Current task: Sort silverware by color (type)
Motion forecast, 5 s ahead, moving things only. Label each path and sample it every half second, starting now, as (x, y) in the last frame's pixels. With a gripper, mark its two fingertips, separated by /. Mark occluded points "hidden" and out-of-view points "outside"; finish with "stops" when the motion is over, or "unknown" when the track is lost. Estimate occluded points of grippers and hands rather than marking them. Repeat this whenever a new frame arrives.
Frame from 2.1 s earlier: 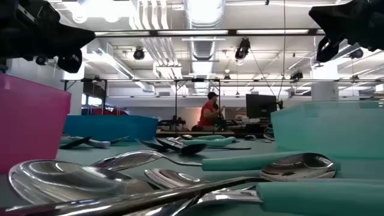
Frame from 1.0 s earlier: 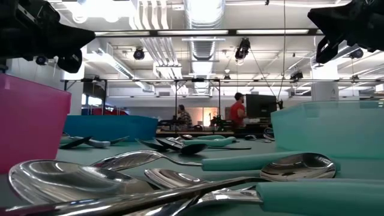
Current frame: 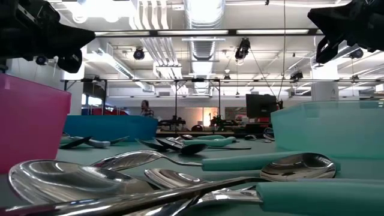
robot's left gripper: (95, 37)/(95, 37) (95, 37)/(95, 37) (95, 37)/(95, 37) (95, 36)/(95, 36) (95, 30)/(95, 30) (102, 33)/(102, 33) (108, 14)/(108, 14) (99, 61)/(99, 61) (99, 64)/(99, 64) (97, 61)/(97, 61) (96, 59)/(96, 59)
robot's right gripper: (302, 25)/(301, 26) (303, 19)/(302, 20) (301, 22)/(300, 23) (300, 21)/(299, 22) (297, 22)/(296, 23) (293, 35)/(292, 36) (285, 37)/(286, 38) (308, 81)/(308, 81) (308, 102)/(316, 103) (304, 122)/(312, 122) (303, 137)/(310, 137)

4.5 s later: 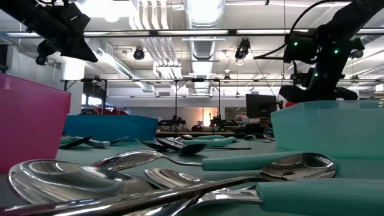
teal-handled spoon: hidden hidden hidden (268, 87) (317, 93) (325, 103) (321, 113) (318, 121) stops
grey-blue-handled utensil: (86, 142) (86, 142) (86, 142) (86, 142) (86, 142) (86, 142) (86, 142) (86, 142) (87, 141) (94, 130) (118, 85)
robot's left gripper: (97, 61)/(97, 61) (96, 59)/(96, 59) (96, 58)/(96, 58) (97, 61)/(97, 61) (100, 67)/(100, 67) (86, 95)/(86, 95) (69, 116)/(68, 116) (86, 126)/(81, 125) (83, 146)/(78, 147) (89, 135)/(88, 135) (121, 88)/(121, 88)
robot's right gripper: (304, 122)/(312, 122) (303, 137)/(310, 137) (309, 142)/(312, 142) (274, 95)/(277, 96) (335, 90)/(336, 93) (361, 110)/(363, 114) (365, 116)/(365, 119) (366, 117)/(364, 119) (367, 117)/(363, 119) (364, 117)/(360, 119) (359, 117)/(356, 118)

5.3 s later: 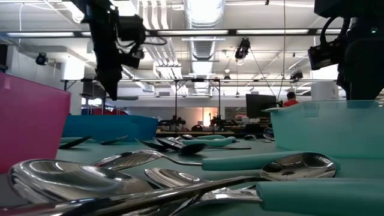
teal-handled spoon: (91, 141) (91, 141) (91, 141) (90, 141) (88, 141) (103, 118) (167, 52) (196, 26) (206, 20) (209, 17) (208, 17)
robot's left gripper: (114, 98)/(115, 99) (107, 102)/(108, 103) (107, 105)/(109, 102) (69, 128)/(66, 128) (56, 146)/(56, 147) (84, 124)/(84, 124) (171, 54)/(171, 52) (201, 18)/(201, 16) (208, 19)/(209, 17) (208, 16)/(209, 14) (209, 15)/(209, 12)
robot's right gripper: (358, 117)/(355, 118) (354, 115)/(353, 118) (350, 114)/(349, 117) (349, 114)/(347, 117) (350, 114)/(347, 117) (356, 102)/(356, 108) (243, 37)/(250, 47) (212, 14)/(218, 27) (202, 5)/(209, 18) (202, 2)/(207, 15) (201, 3)/(205, 16)

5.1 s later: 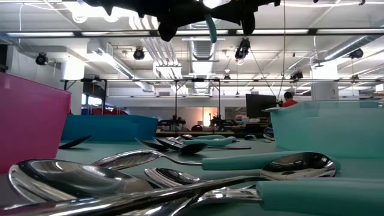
teal-handled spoon: (208, 17) (209, 16) (214, 20) (230, 20) (297, 44) (329, 89) (321, 119) stops
black spoon: (53, 145) (53, 145) (53, 145) (53, 145) (53, 145) (53, 145) (53, 145) (53, 145) (53, 145) (35, 100) (18, 55)
robot's left gripper: (208, 16)/(209, 13) (208, 15)/(209, 12) (214, 18)/(214, 15) (189, 47)/(190, 39) (59, 102)/(56, 98) (19, 132)/(15, 131) outside (38, 138)/(37, 137) (45, 152)/(42, 153) (61, 134)/(61, 134) (58, 45)/(58, 45)
robot's right gripper: (200, 1)/(205, 15) (199, 1)/(204, 14) (198, 10)/(199, 13) (217, 15)/(218, 16) (285, 52)/(286, 54) (325, 96)/(325, 97) (350, 110)/(350, 111) (349, 108)/(348, 109) stops

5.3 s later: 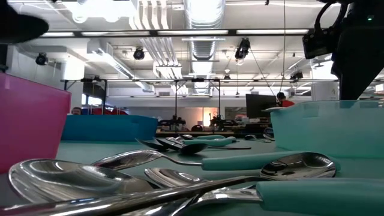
black spoon: (182, 146) (182, 146) (182, 146) (182, 146) (183, 146) (188, 145) (158, 119) (102, 78) (22, 53) hidden hidden
robot's left gripper: outside (5, 50)/outside (140, 76)/(133, 72) (170, 125)/(160, 130) (186, 138)/(179, 142) (182, 146)/(177, 149) (180, 141)/(180, 141) (113, 87)/(113, 87) outside outside (170, 71)/(169, 70)
robot's right gripper: (347, 108)/(346, 108) (345, 107)/(344, 108) (343, 107)/(343, 108) (336, 106)/(336, 107) (333, 106)/(333, 106) (333, 106)/(333, 106) (333, 106)/(333, 106) (332, 106)/(331, 106) (326, 105)/(326, 105) (324, 105)/(324, 105) (322, 104)/(322, 104)

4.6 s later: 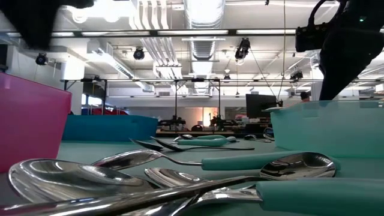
teal-handled fork: (181, 143) (181, 143) (181, 143) (181, 143) (181, 143) (181, 143) (194, 129) (212, 99) (214, 75) (211, 54) (211, 42)
robot's left gripper: (53, 54)/(44, 52) (184, 72)/(184, 71) (196, 100)/(196, 100) (193, 104)/(195, 105) (185, 128)/(187, 131) (185, 151)/(189, 153) (190, 139)/(191, 140) (215, 100)/(216, 100) (218, 62)/(220, 62) (215, 39)/(216, 38) (217, 37)/(218, 36)
robot's right gripper: (323, 104)/(323, 105) (322, 104)/(322, 104) (322, 104)/(322, 104) (321, 104)/(321, 104) (321, 103)/(321, 104) (318, 102)/(318, 103) (316, 102)/(316, 102) (306, 98)/(306, 99) (264, 61)/(265, 63) (223, 29)/(226, 37) (211, 31)/(215, 39)

